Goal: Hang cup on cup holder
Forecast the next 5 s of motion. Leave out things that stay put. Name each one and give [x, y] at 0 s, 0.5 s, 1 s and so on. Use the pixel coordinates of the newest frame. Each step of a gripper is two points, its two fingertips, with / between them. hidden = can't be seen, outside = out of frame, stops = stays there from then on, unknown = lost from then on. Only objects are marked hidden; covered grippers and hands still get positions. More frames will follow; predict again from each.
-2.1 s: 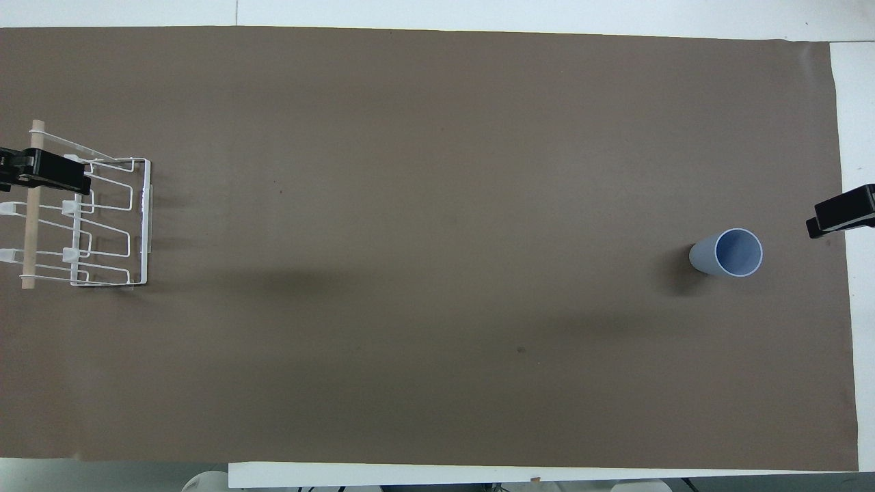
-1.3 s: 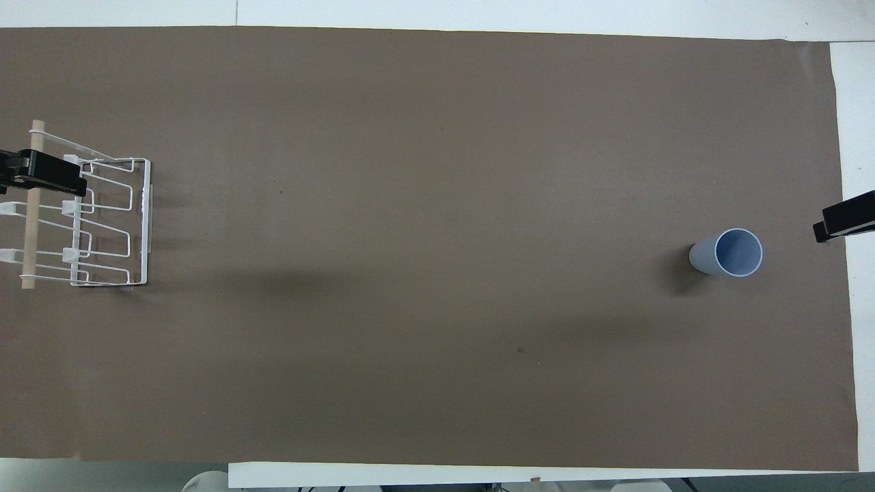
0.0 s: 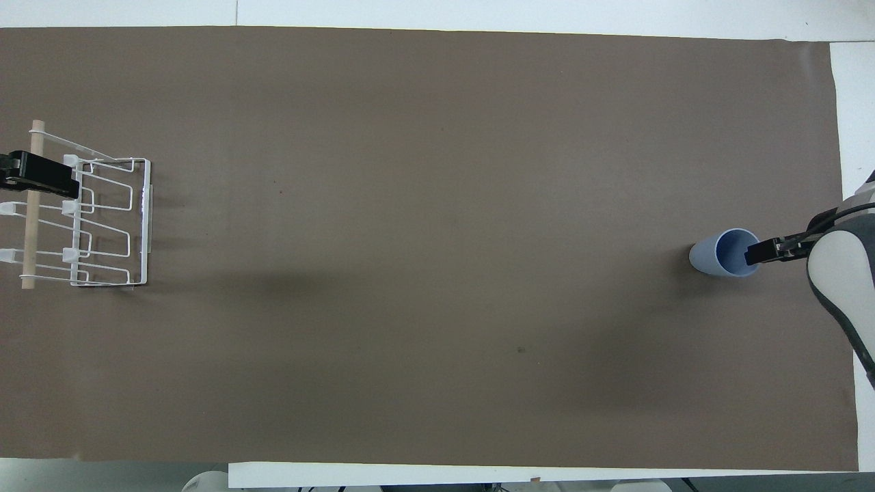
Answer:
light blue cup: [726, 253] [726, 253] [725, 264] [701, 267] [594, 253] [431, 234] [348, 212] [347, 200] [348, 200] [351, 204] [352, 207]
robot's left gripper: [69, 189]/outside [70, 189]/outside [70, 188]/outside [93, 213]/[23, 234] [161, 201]/[114, 254] [233, 167]/[227, 242] [272, 164]/[273, 239] [299, 168]/[301, 240] [316, 162]/[316, 229] [325, 167]/[319, 217] [335, 173]/[327, 223]
robot's right gripper: [795, 252]/[748, 258] [771, 262]/[735, 266] [743, 268]/[739, 269] [722, 257]/[720, 257] [614, 272]/[613, 271] [409, 232]/[407, 230] [367, 227]/[364, 224] [365, 223]/[363, 219] [365, 223]/[363, 220] [367, 224]/[364, 221] [375, 247]/[357, 224]

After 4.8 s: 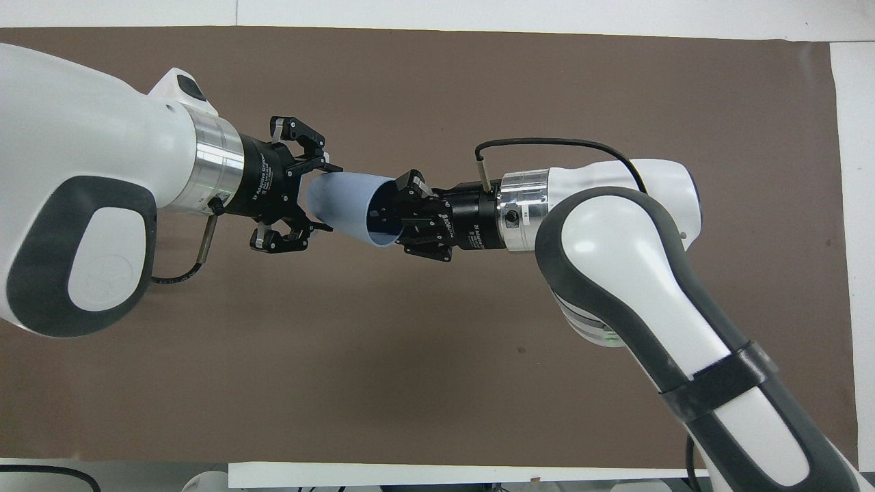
light blue cup: [355, 208] [344, 206] [244, 210] [93, 180] hidden [21, 136] [29, 139] [47, 148] [90, 170] hidden [98, 174]
robot's left gripper: [333, 171]/[325, 221] [323, 173]/[315, 222] [214, 176]/[201, 222] [43, 137]/[22, 185] outside [10, 110]/[0, 155] [3, 112]/outside [22, 118]/[18, 162] [29, 108]/[23, 168] [13, 112]/outside [5, 144]/outside
robot's right gripper: [368, 231]/[359, 218] [461, 279]/[423, 249] [635, 308]/[578, 299] [792, 278]/[721, 277] outside/[800, 219] outside/[815, 201] outside/[807, 214] outside/[819, 216] stops

